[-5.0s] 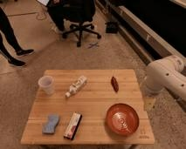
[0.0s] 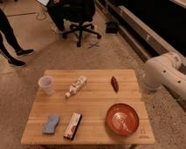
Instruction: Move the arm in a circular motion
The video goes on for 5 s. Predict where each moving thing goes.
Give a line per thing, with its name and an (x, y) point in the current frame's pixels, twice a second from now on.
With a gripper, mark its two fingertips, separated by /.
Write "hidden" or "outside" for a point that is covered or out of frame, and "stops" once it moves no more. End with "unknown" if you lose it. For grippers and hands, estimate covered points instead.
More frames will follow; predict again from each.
robot's right gripper: (140, 101)/(136, 89) (140, 101)/(136, 89) (139, 97)/(136, 85) (135, 98)/(132, 86) (132, 98)/(129, 86) (132, 95)/(129, 83) (125, 93)/(121, 81) (120, 90)/(116, 79) (113, 87)/(109, 77) (109, 90)/(105, 79) (111, 89)/(107, 79)

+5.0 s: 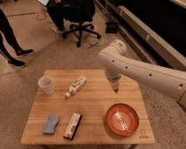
robot's right gripper: (111, 89)/(107, 79) (109, 90)/(104, 79) (106, 92)/(101, 81) (106, 91)/(100, 80) (103, 91)/(98, 80) (99, 92)/(94, 81) (100, 92)/(95, 81) (94, 92)/(89, 81) (93, 92)/(88, 81) (94, 95)/(89, 83) (101, 94)/(97, 82)

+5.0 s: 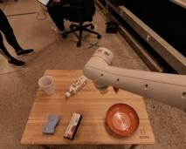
robot's right gripper: (101, 94)/(97, 82) (97, 96)/(93, 84) (104, 96)/(100, 83) (104, 96)/(101, 83) (100, 97)/(97, 84) (103, 97)/(100, 84) (96, 96)/(94, 83) (95, 97)/(93, 84) (97, 96)/(96, 83) (97, 100)/(95, 82) (87, 100)/(83, 79)

